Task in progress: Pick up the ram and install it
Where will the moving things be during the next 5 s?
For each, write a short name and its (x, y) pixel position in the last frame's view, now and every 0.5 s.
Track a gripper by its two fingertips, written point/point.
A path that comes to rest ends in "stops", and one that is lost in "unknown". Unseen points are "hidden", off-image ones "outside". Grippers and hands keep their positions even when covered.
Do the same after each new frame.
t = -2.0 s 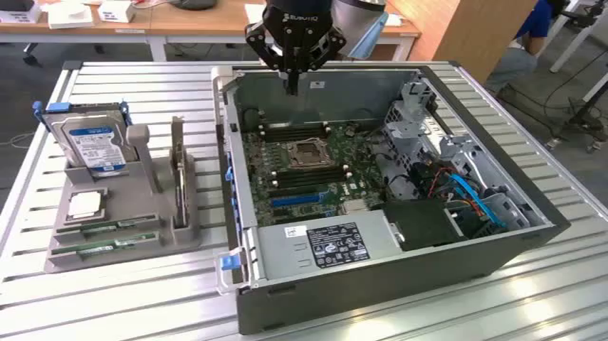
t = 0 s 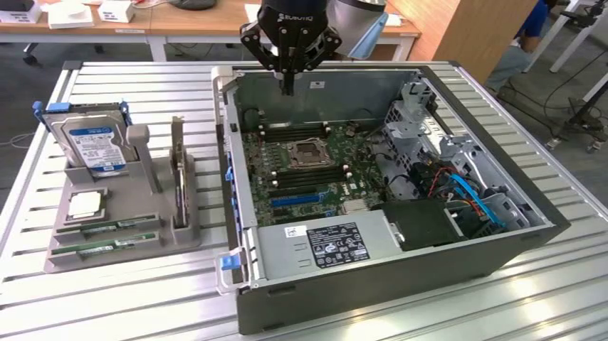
gripper: (276, 104)/(276, 104) (271, 104)/(271, 104) (266, 104)/(266, 104) (260, 104)/(260, 104) (254, 104)/(254, 104) (247, 104)/(247, 104) (239, 104)/(239, 104) (232, 104)/(232, 104) (225, 105)/(225, 105) (216, 105)/(216, 105) (208, 105)/(208, 105)

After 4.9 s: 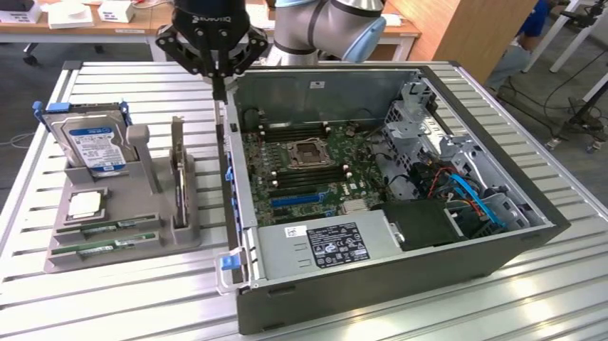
gripper: (210, 105)/(210, 105) (201, 105)/(201, 105) (190, 105)/(190, 105) (182, 105)/(182, 105) (174, 105)/(174, 105) (166, 106)/(166, 106) (157, 106)/(157, 106) (148, 106)/(148, 106) (141, 107)/(141, 107) (133, 107)/(133, 107) (126, 107)/(126, 107)

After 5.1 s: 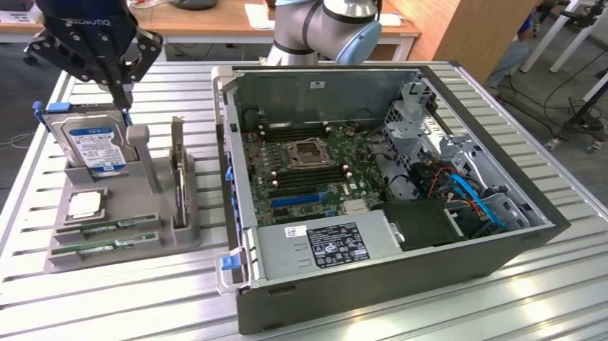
gripper: (124, 107)/(124, 107) (117, 108)/(117, 108) (110, 108)/(110, 108) (106, 108)/(106, 108) (106, 108)/(106, 108) (105, 110)/(105, 110) (103, 113)/(103, 113) (100, 117)/(100, 117) (98, 121)/(98, 121) (95, 124)/(95, 124) (94, 125)/(94, 125)

